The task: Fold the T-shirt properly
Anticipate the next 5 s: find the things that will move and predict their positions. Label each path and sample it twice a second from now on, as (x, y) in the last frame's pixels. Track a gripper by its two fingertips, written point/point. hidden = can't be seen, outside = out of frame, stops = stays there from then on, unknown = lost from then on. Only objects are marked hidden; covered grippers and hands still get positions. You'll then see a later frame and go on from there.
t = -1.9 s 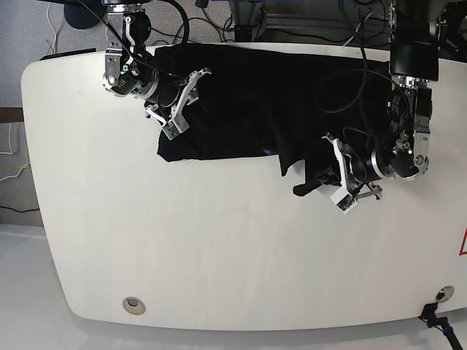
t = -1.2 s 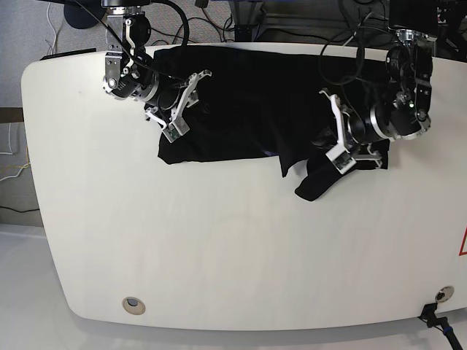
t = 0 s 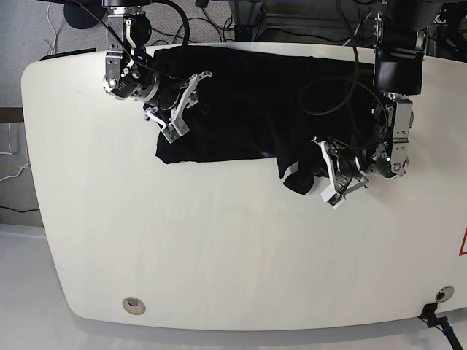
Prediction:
black T-shirt: (272, 113) (269, 107) (268, 106) (266, 104) (264, 106) (263, 108) (261, 109) (261, 109) (265, 109) (268, 115) (263, 126)
robot's left gripper: (310, 172)/(308, 171) (305, 162)/(303, 161) (304, 147)/(303, 145) (278, 107)/(277, 105) (305, 141)/(304, 140) (276, 158)/(275, 156) (271, 156)/(269, 154) (283, 191)/(266, 159) (315, 143)/(309, 135) (316, 130)/(316, 130) (310, 140)/(310, 140)
robot's right gripper: (212, 116)/(203, 120) (212, 116)/(203, 121) (212, 116)/(203, 121) (212, 116)/(203, 121) (213, 116)/(204, 121) (213, 116)/(204, 121) (213, 116)/(204, 121) (213, 116)/(204, 121) (213, 116)/(204, 121) (214, 125)/(206, 129) (206, 147)/(196, 152)

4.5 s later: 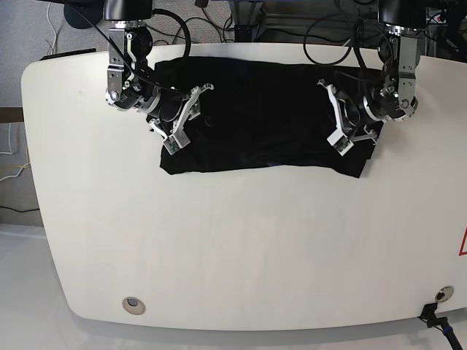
black T-shirt: (268, 115) (263, 126) (261, 126) (260, 126) (260, 125) (248, 126) (243, 129) (246, 130) (249, 131) (252, 129) (254, 126)
robot's left gripper: (316, 130)/(316, 130) (310, 140)/(310, 140) (311, 140)/(311, 140) (311, 139)/(311, 139) (311, 138)/(311, 138) (292, 137)/(292, 137) (292, 161)/(292, 161) (335, 137)/(335, 137) (321, 136)/(321, 136) (291, 133)/(291, 133) (292, 133)/(292, 133)
robot's right gripper: (214, 125)/(206, 129) (206, 147)/(196, 152) (161, 142)/(132, 146) (184, 135)/(158, 135) (186, 137)/(171, 137) (172, 145)/(170, 145) (173, 151)/(171, 152) (178, 150)/(176, 151) (214, 153)/(212, 153) (273, 149)/(271, 150) (290, 130)/(278, 137)

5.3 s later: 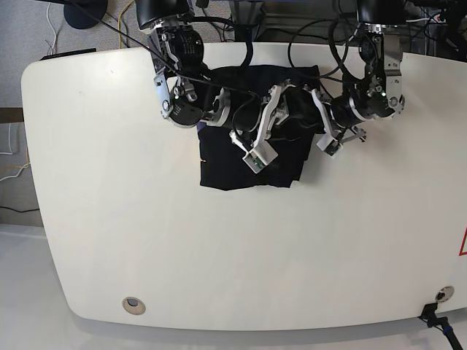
black T-shirt: (255, 125) (255, 126) (256, 126) (260, 135) (265, 148) (262, 152) (256, 155) (256, 153) stops
robot's left gripper: (303, 134)/(303, 134) (306, 141)/(306, 141) (266, 108)/(266, 108) (287, 134)/(287, 134) (290, 172)/(290, 172) (304, 122)/(304, 122) (307, 154)/(307, 154) (302, 142)/(302, 142) (346, 145)/(346, 145) (372, 88)/(372, 88) (364, 25)/(364, 25)
robot's right gripper: (314, 127)/(300, 137) (257, 168)/(241, 175) (243, 185)/(232, 186) (222, 165)/(218, 165) (232, 134)/(228, 134) (231, 187)/(226, 187) (220, 166)/(216, 166) (222, 172)/(217, 172) (213, 158)/(207, 160) (163, 82)/(156, 83) (161, 16)/(155, 16)

